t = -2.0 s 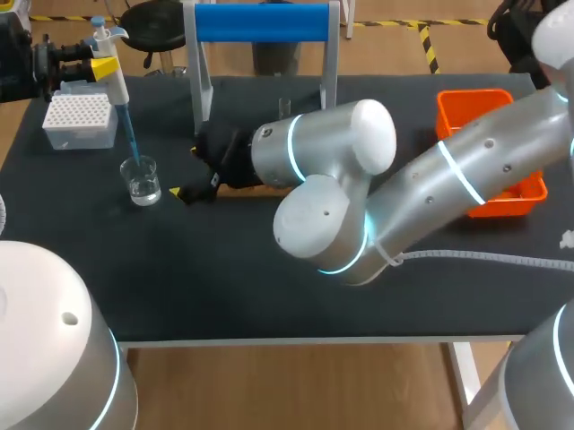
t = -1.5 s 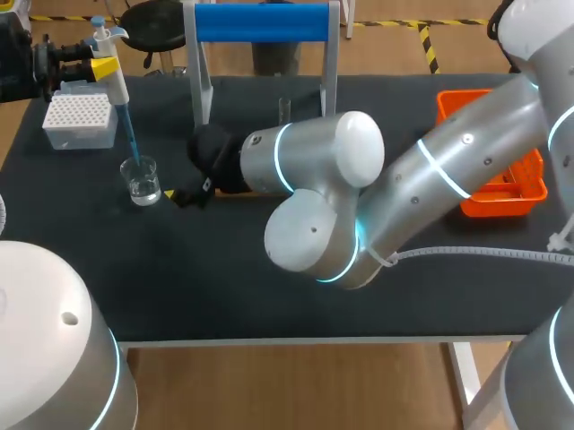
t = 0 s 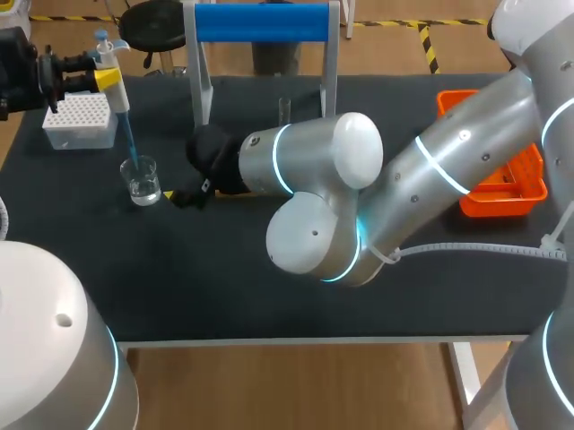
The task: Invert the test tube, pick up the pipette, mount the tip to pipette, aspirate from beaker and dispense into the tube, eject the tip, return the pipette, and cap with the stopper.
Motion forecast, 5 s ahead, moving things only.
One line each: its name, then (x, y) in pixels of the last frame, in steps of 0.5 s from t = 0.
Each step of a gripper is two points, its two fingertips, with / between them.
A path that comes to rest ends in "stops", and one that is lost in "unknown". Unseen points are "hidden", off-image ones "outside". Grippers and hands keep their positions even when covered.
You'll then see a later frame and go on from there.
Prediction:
white pipette with blue tip: (116, 86) (117, 94) (119, 101) (120, 106) (120, 109) stops
robot's left gripper: (117, 61)/(119, 70) (120, 68)/(122, 77) (120, 76)/(122, 85) (122, 81)/(123, 89) (122, 84)/(124, 92) stops
robot's right gripper: (166, 194)/(187, 159) (166, 194)/(188, 159) (166, 194)/(188, 159) (166, 195)/(188, 159) (166, 195)/(188, 159) (166, 194)/(187, 159) (166, 194)/(187, 159) (165, 187)/(185, 150) (165, 157)/(184, 116) (159, 114)/(177, 74) (145, 82)/(159, 49)

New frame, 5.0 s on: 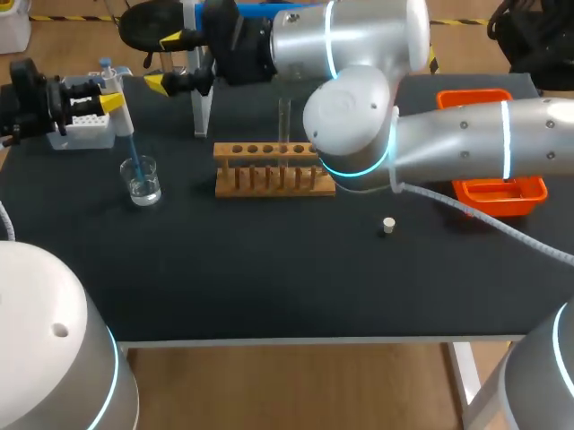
robot's right gripper: (145, 82)/(159, 49) (137, 54)/(139, 49) (127, 42)/(127, 42) (114, 38)/(114, 38) (102, 41)/(102, 41) (92, 45)/(92, 45) (87, 50)/(87, 50) (88, 53)/(88, 53) (89, 58)/(89, 58) (92, 64)/(92, 64) (93, 70)/(93, 70)

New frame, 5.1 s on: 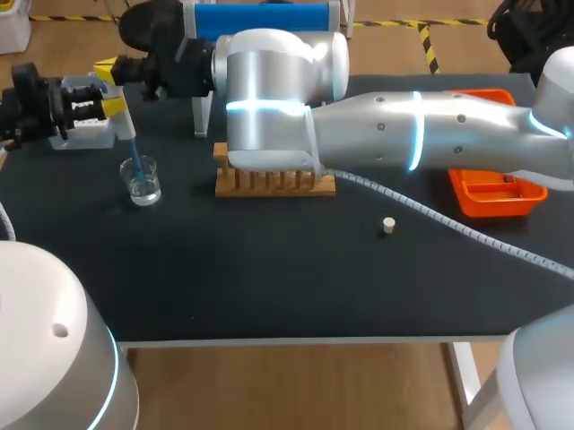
robot's right gripper: (93, 72)/(93, 72) (87, 47)/(87, 47) (98, 43)/(109, 17) (178, 45)/(197, 6) (250, 59)/(267, 22) (287, 78)/(296, 40) (296, 102)/(297, 67) (297, 115)/(293, 82) (293, 127)/(288, 96) (282, 132)/(279, 100) (273, 140)/(272, 107)

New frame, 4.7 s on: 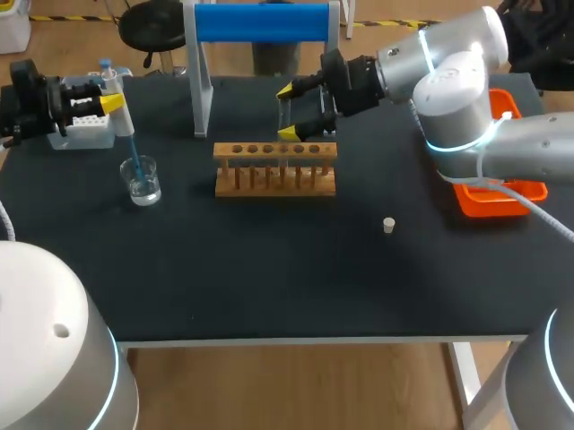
white pipette with blue tip: (119, 112) (119, 112) (119, 112) (119, 112) (119, 112) (120, 107) (120, 98) (122, 81) (143, 58) (172, 30) (194, 12)
robot's left gripper: (121, 87)/(123, 95) (121, 87)/(123, 95) (121, 87)/(123, 95) (121, 87)/(123, 95) (121, 87)/(123, 95) (121, 87)/(123, 96) (121, 74)/(123, 83) (122, 56)/(124, 66) (138, 37)/(140, 47) (177, 4)/(178, 14) outside
robot's right gripper: (277, 135)/(275, 102) (270, 141)/(269, 108) (266, 142)/(265, 110) stops

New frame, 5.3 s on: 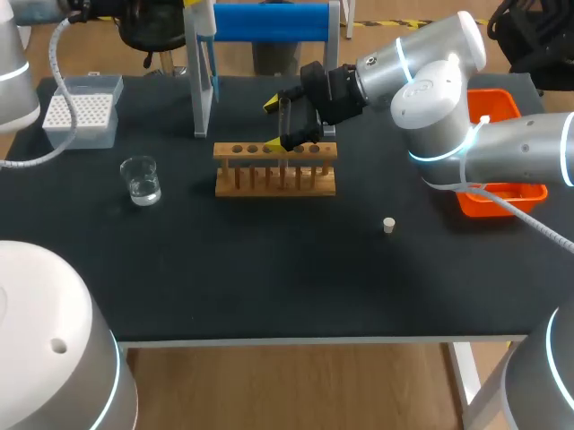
white pipette with blue tip: (204, 4) (215, 0) (237, 0) (259, 0) (275, 0) stops

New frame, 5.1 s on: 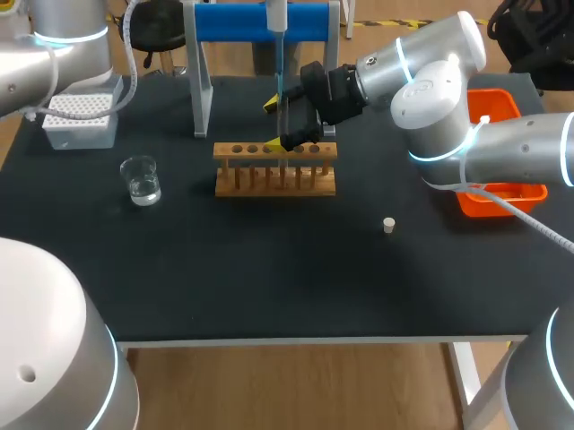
white pipette with blue tip: (276, 0) (281, 4) (281, 4) (281, 6) (284, 9) (286, 11) (287, 13) (288, 17) (289, 20) (289, 24) (289, 27)
robot's left gripper: outside outside outside outside outside outside outside outside/(297, 2) outside/(298, 7) (303, 1)/(297, 10) (302, 5)/(297, 13)

